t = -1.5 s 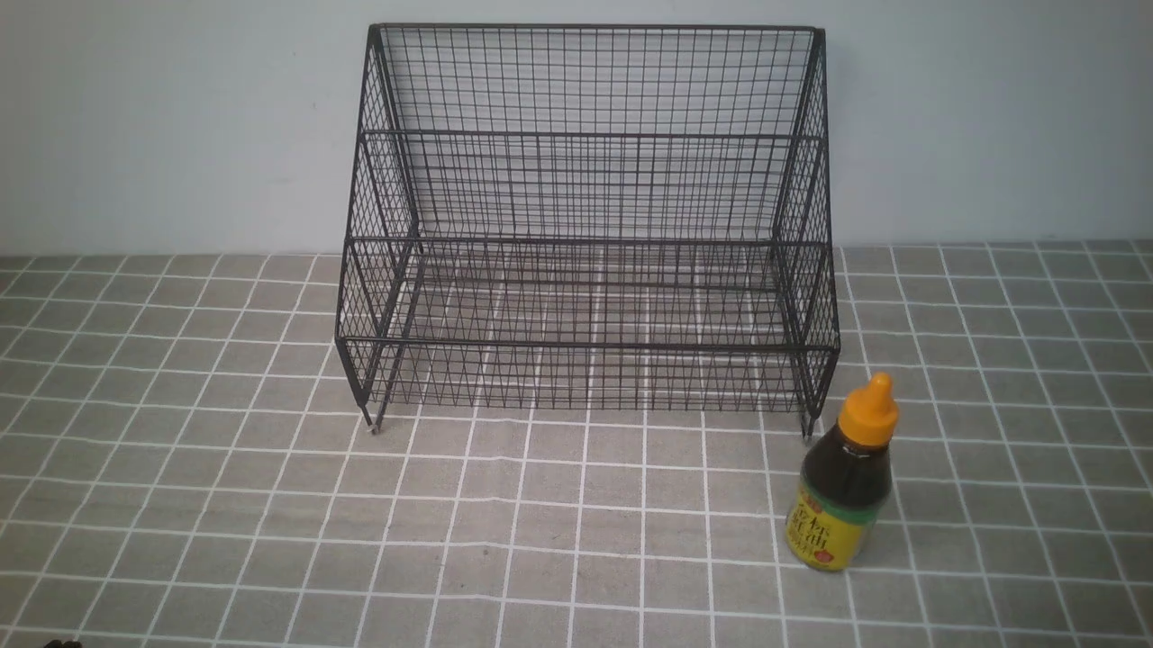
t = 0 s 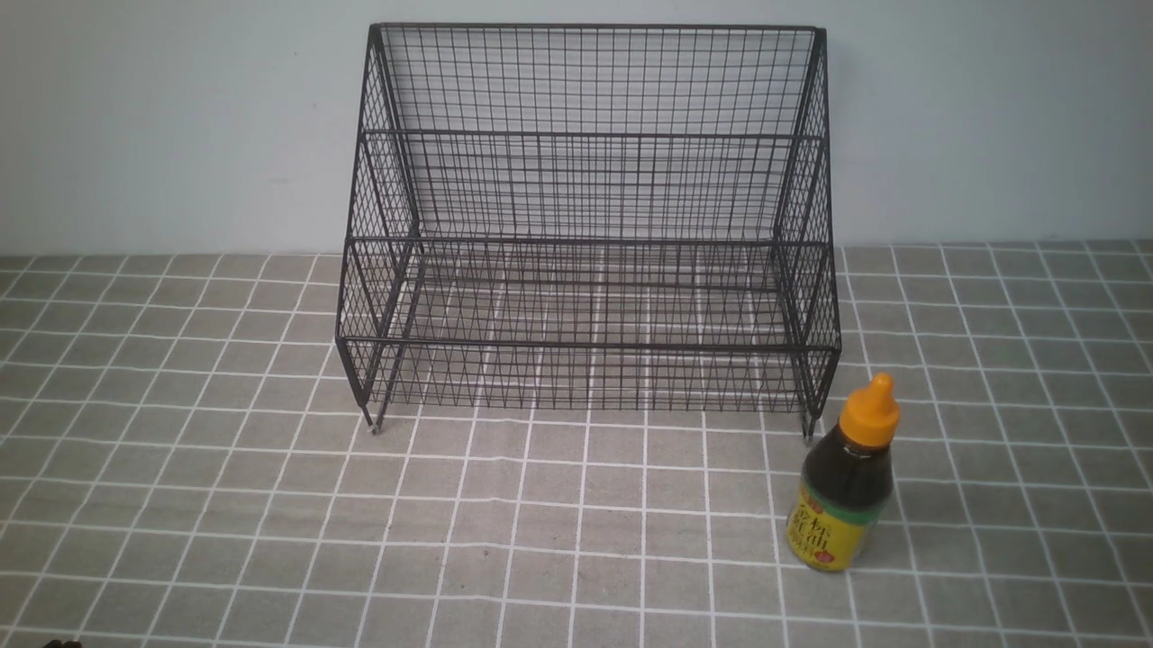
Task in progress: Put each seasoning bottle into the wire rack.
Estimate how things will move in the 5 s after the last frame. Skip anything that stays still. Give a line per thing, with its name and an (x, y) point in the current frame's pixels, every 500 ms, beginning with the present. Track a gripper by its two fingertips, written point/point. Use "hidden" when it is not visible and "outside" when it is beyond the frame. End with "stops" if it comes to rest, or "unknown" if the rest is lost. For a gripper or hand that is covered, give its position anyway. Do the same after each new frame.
dark sauce bottle with orange cap and yellow label: (841, 482) (841, 482) (841, 482) (841, 482) (831, 380) (785, 318) (730, 272) (721, 302) stops
robot's right gripper: outside outside (888, 394)/(935, 373) (817, 431)/(878, 406) (828, 363)/(862, 341) (768, 131)/(804, 111) (702, 208)/(733, 191) (694, 249)/(735, 226) (917, 57)/(977, 31) outside outside

